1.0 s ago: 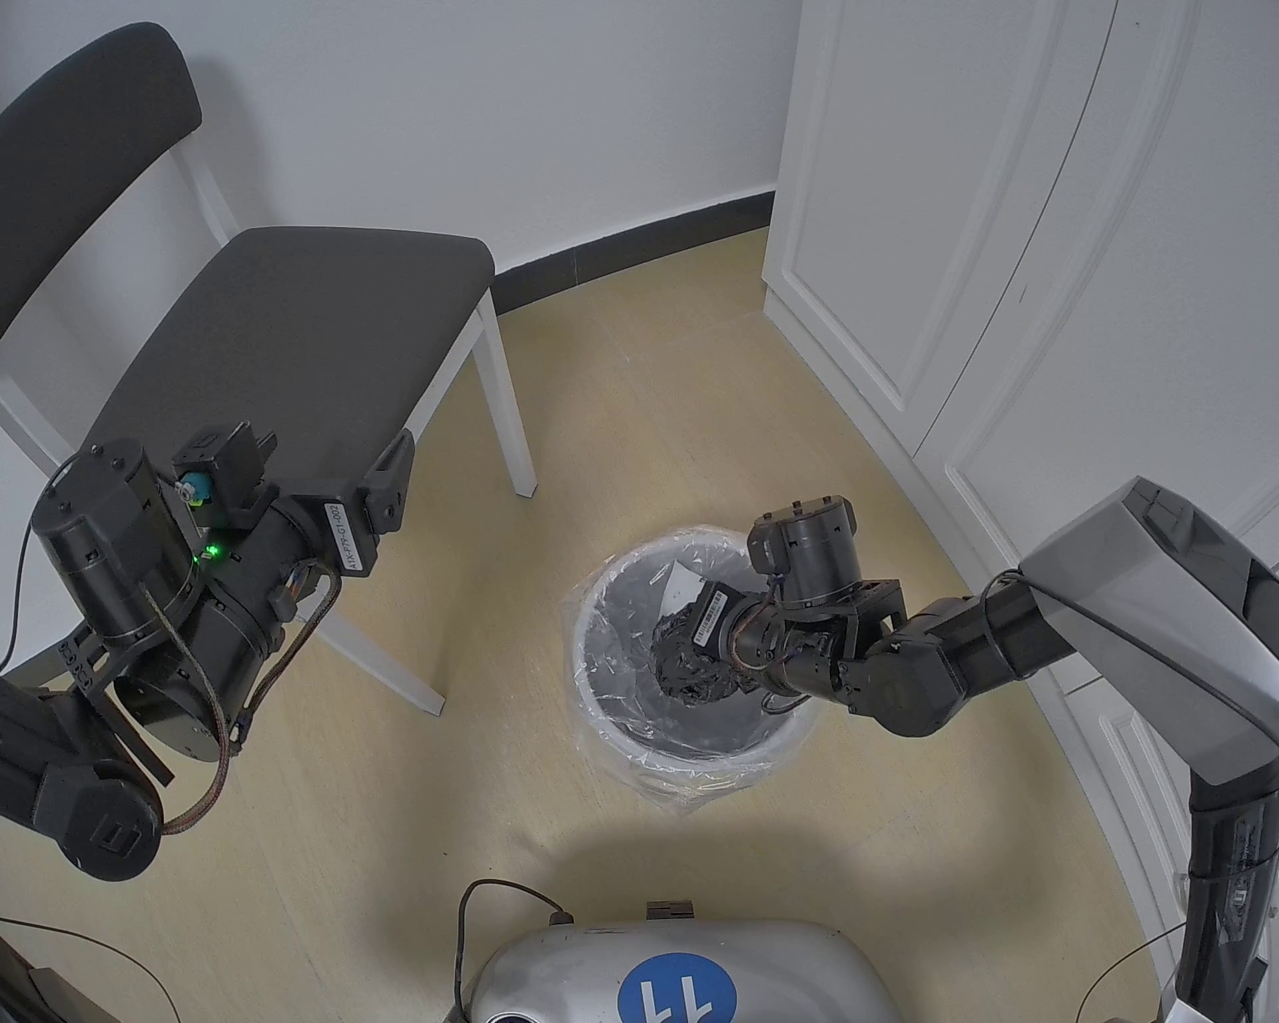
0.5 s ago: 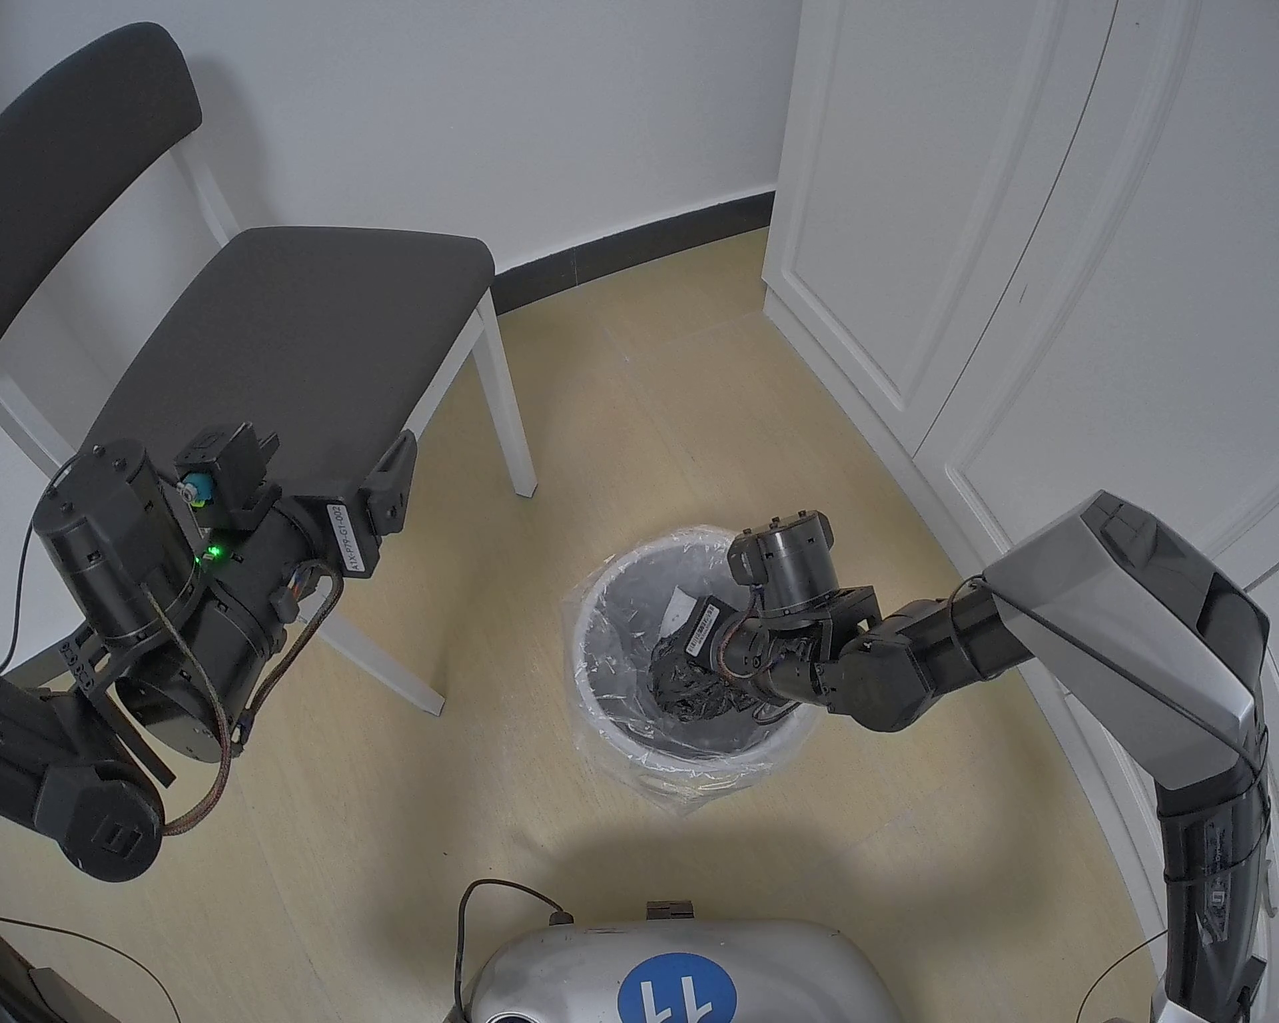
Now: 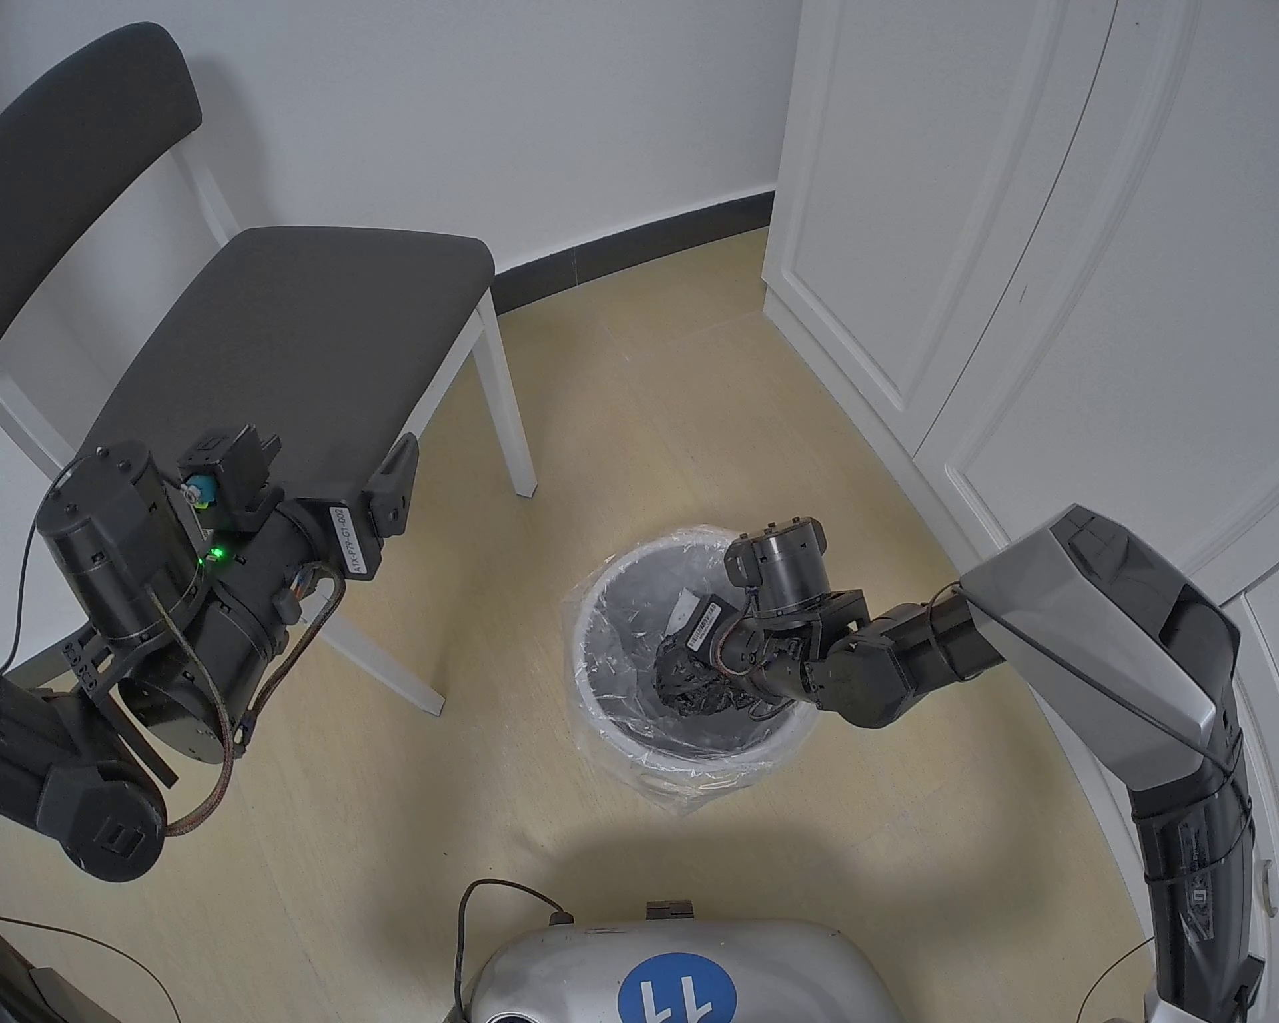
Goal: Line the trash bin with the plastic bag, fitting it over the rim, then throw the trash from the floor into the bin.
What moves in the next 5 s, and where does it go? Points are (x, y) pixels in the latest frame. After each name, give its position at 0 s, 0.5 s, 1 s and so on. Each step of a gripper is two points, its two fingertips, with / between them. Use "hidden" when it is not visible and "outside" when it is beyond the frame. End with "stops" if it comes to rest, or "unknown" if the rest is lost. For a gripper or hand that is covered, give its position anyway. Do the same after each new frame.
crumpled black plastic bag: (701, 675) (704, 681) (703, 689) (700, 699) stops
robot's left gripper: (278, 442)/(407, 440) (282, 446)/(413, 445) (283, 447)/(413, 447) (285, 449)/(416, 449) (291, 478)/(423, 490) (193, 469)/(314, 483) (79, 478)/(189, 476) outside/(43, 524) outside outside outside
robot's right gripper: (697, 641)/(702, 644) (702, 648)/(707, 652) (674, 627)/(731, 667) (672, 612)/(753, 654) (763, 673)/(861, 657) (938, 574)/(1033, 529) (1124, 465)/(1204, 475) (1256, 571)/outside outside outside outside

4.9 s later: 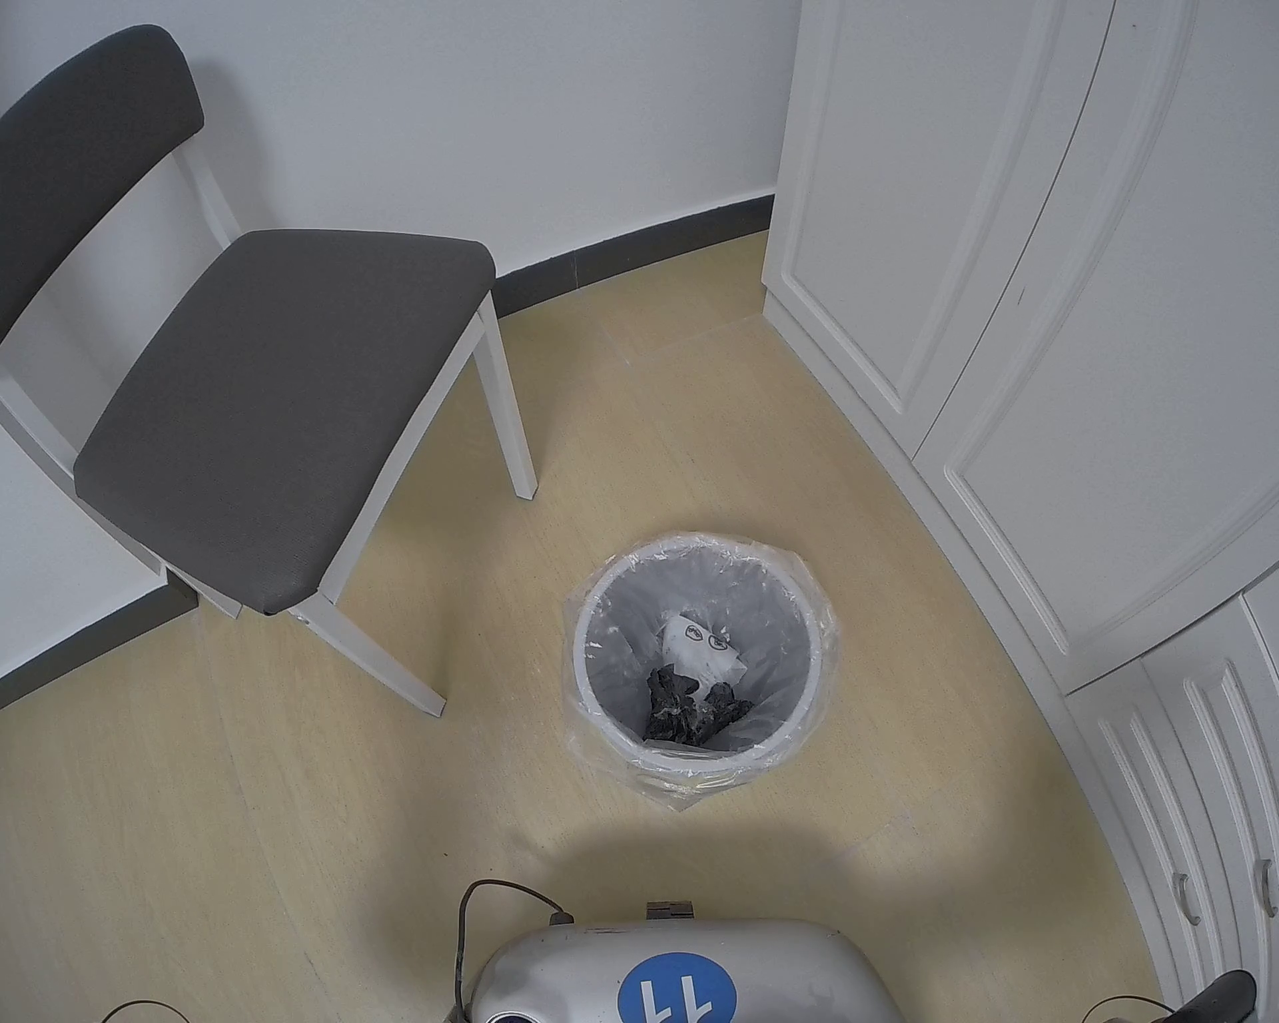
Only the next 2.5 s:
robot's left gripper: outside outside outside/(42, 828) (12, 833)/(98, 864) (18, 841)/(104, 870) (31, 844)/(117, 879)
robot's right gripper: outside outside (1216, 844)/(1278, 807) (1202, 860)/(1261, 817) stops

